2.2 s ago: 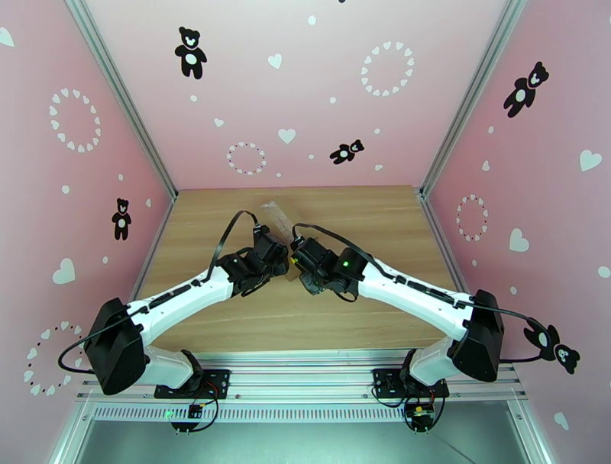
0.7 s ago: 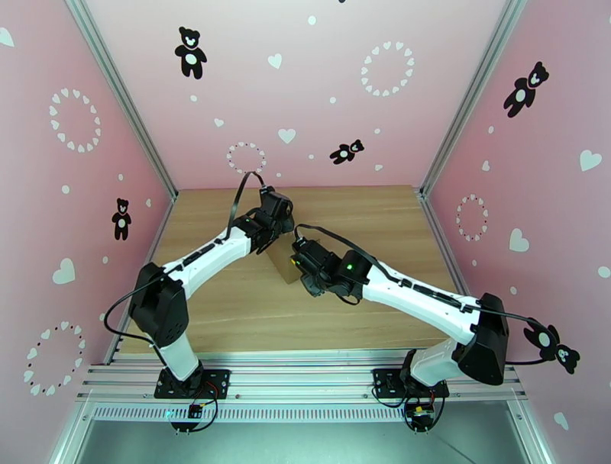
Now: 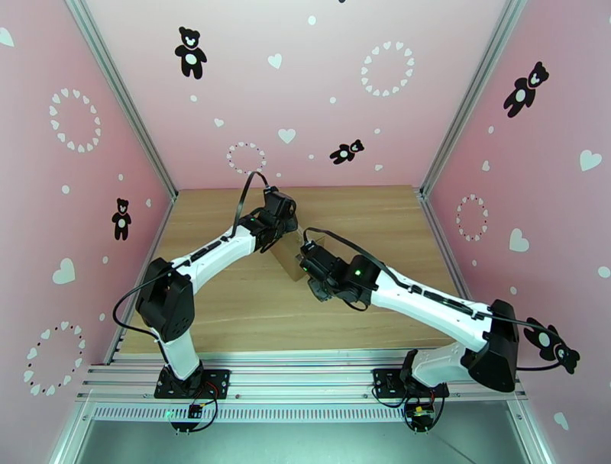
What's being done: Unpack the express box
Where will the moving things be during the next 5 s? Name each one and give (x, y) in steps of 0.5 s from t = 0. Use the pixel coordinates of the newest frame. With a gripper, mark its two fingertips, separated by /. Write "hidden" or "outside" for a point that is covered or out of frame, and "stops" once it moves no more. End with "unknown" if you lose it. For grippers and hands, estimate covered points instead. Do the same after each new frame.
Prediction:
taped cardboard box: (289, 239) (289, 239) (289, 239) (289, 239) (289, 239) (289, 239) (295, 244) (302, 251) stops
yellow utility knife: (306, 270) (319, 273) (345, 261) (347, 231) (340, 212) (329, 211) (328, 222) (333, 238) (337, 247) (350, 233) (342, 203)
left gripper: (291, 223)/(287, 225) (290, 224)/(286, 226) (284, 223)/(281, 226) (271, 237)/(267, 240) (265, 242)/(261, 245) (268, 244)/(264, 247) (275, 251)/(271, 253) (276, 258)/(272, 261) (267, 262)/(263, 265) (262, 276)/(258, 279) (274, 293)/(270, 296)
right gripper: (306, 277)/(311, 273) (320, 280)/(325, 276) (345, 267)/(350, 264) (347, 239)/(352, 236) (339, 220)/(345, 218) (328, 219)/(334, 217) (327, 232)/(332, 230) (329, 247)/(335, 246) (333, 256)/(339, 255) (347, 241)/(353, 240) (341, 211)/(347, 210)

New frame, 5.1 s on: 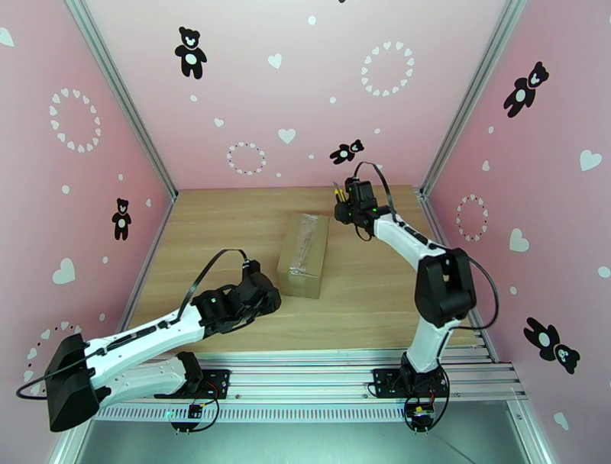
taped cardboard box: (304, 255) (302, 253) (301, 252) (299, 250) (299, 250) (299, 250) (299, 252) (297, 258) (293, 262) stops
yellow utility knife: (341, 197) (336, 201) (332, 204) (329, 204) (334, 188) (324, 188) (324, 196) (328, 207) (331, 219) (334, 228) (338, 216)
left gripper: (276, 296)/(272, 300) (279, 291)/(275, 294) (282, 285)/(278, 288) (283, 283)/(279, 286) (278, 287)/(274, 290) (278, 285)/(274, 288) (277, 285)/(273, 287) (270, 282)/(266, 285) (262, 280)/(259, 283) (254, 282)/(250, 285) (259, 298)/(256, 301)
right gripper: (340, 205)/(346, 203) (336, 209)/(341, 207) (332, 212)/(337, 210) (329, 212)/(334, 210) (334, 196)/(340, 194) (325, 196)/(330, 193) (325, 204)/(331, 201) (328, 216)/(334, 213) (331, 229)/(336, 226) (333, 237)/(339, 235) (337, 226)/(343, 224)

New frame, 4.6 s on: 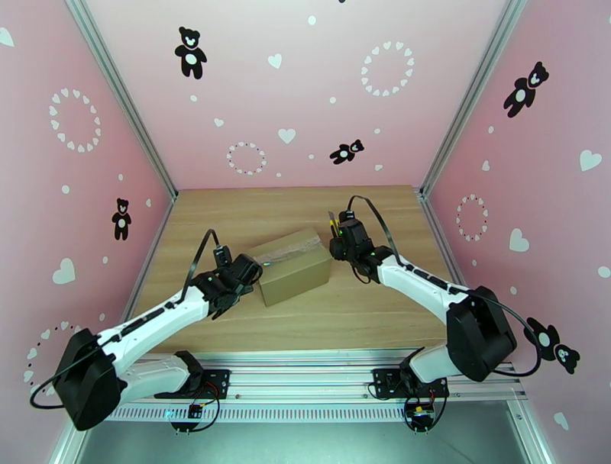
yellow utility knife: (335, 228) (339, 212) (331, 200) (320, 198) (311, 198) (311, 205) (313, 214) (313, 223) (315, 229) (323, 231) (326, 246)
left gripper: (251, 284)/(247, 286) (263, 303)/(259, 306) (277, 303)/(273, 306) (277, 297)/(273, 299) (269, 292)/(265, 295) (262, 285)/(259, 288) (256, 278)/(252, 281) (255, 268)/(251, 270) (253, 259)/(249, 262) (246, 258)/(242, 261) (242, 253)/(238, 256)
right gripper: (334, 238)/(340, 236) (338, 221)/(343, 219) (331, 210)/(336, 207) (321, 207)/(326, 204) (312, 206)/(317, 203) (312, 214)/(318, 211) (314, 223)/(320, 220) (314, 232)/(319, 229) (315, 238)/(321, 235) (323, 240)/(329, 237) (327, 257)/(333, 254)

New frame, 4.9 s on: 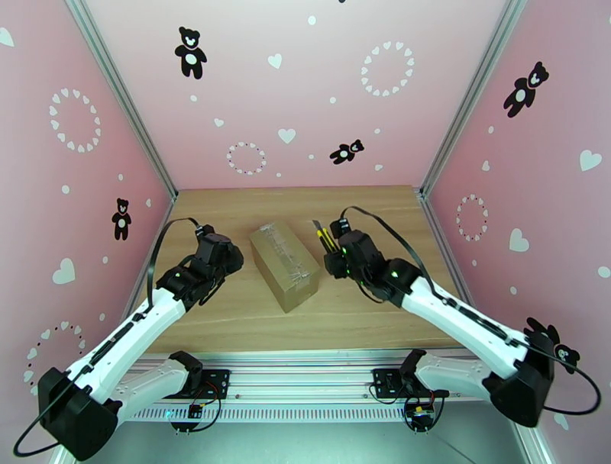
yellow utility knife: (326, 240) (326, 265) (327, 287) (328, 290) (325, 294) stops
left gripper: (239, 256)/(235, 259) (249, 245)/(247, 247) (261, 234)/(259, 237) stops
right gripper: (327, 250)/(333, 247) (327, 275)/(334, 272) (328, 298)/(335, 294) (328, 301)/(335, 297) (325, 305)/(332, 301) stops

